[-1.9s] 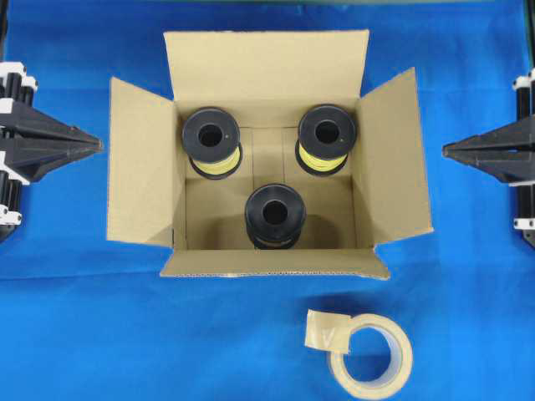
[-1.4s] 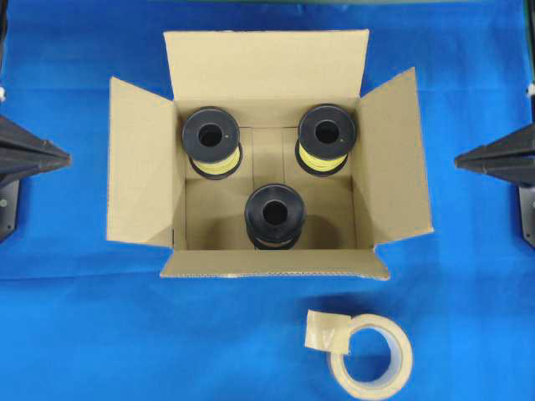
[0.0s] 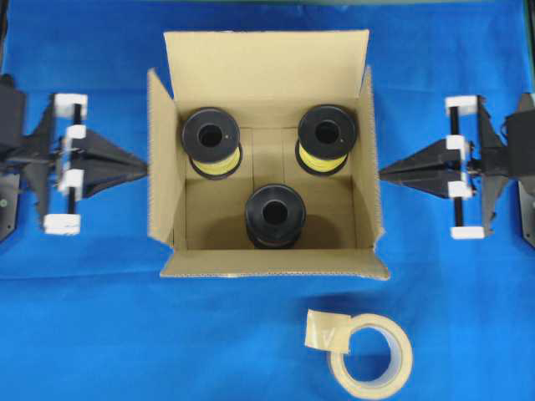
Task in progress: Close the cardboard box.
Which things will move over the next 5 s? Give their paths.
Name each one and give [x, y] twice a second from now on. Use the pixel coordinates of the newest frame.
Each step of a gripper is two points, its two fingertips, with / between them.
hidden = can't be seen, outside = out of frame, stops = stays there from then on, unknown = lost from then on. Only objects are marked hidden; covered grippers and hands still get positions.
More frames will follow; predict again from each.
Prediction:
cardboard box: [269, 155] [272, 155] [272, 155] [272, 155] [272, 152] [272, 150] [272, 150] [272, 150] [272, 150] [271, 145] [271, 142]
robot's left gripper: [149, 167]/[149, 171] [225, 168]/[225, 172] [240, 174]/[240, 178] [290, 107]/[291, 111] [313, 99]/[314, 102] [313, 98]/[314, 101] [311, 99]/[312, 103] [309, 101]/[310, 104] stops
robot's right gripper: [382, 178]/[382, 171] [325, 177]/[326, 171] [315, 181]/[315, 175] [314, 181]/[314, 174] [314, 181]/[314, 175] [314, 183]/[314, 176] [343, 212]/[342, 204] [376, 320]/[373, 312] [374, 322]/[371, 315] [354, 242]/[352, 235] [339, 208]/[338, 201]

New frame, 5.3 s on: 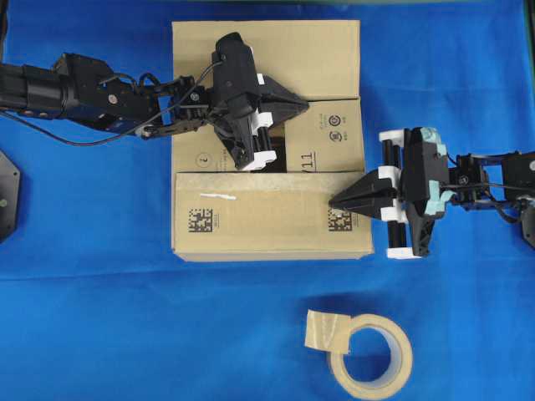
cardboard box: [271, 142] [271, 142] [271, 142] [271, 142] [270, 146] [270, 158] [271, 173] [272, 179] stops
robot's left gripper: [309, 104]/[310, 107] [299, 72]/[300, 76] outside outside [257, 5]/[258, 8] [249, 38]/[250, 42] [227, 88]/[228, 92] [222, 135]/[223, 139] [212, 152]/[213, 155] stops
robot's right gripper: [336, 209]/[336, 202] [335, 209]/[335, 202] [333, 208]/[333, 201] [332, 208]/[332, 202] [332, 208]/[332, 202] [332, 208]/[332, 202] [331, 208]/[331, 202] [331, 208]/[331, 201] [331, 205]/[331, 199] [331, 178]/[331, 172] [340, 173]/[341, 167]

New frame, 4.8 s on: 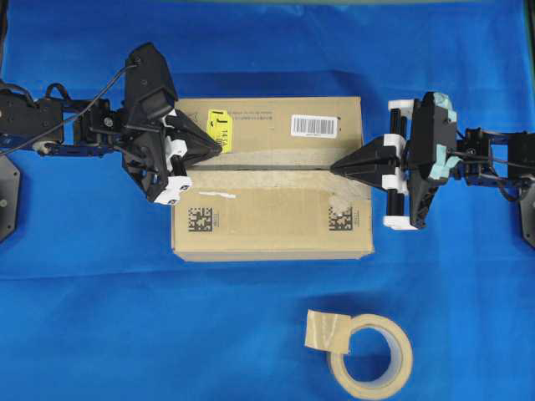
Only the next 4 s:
robot's left gripper: [212, 153]/[213, 156] [211, 155]/[212, 158] [211, 158]/[212, 161] [195, 157]/[196, 160] [206, 175]/[206, 178] stops
robot's right gripper: [334, 172]/[335, 165] [343, 170]/[344, 164] [344, 166]/[345, 160] stops

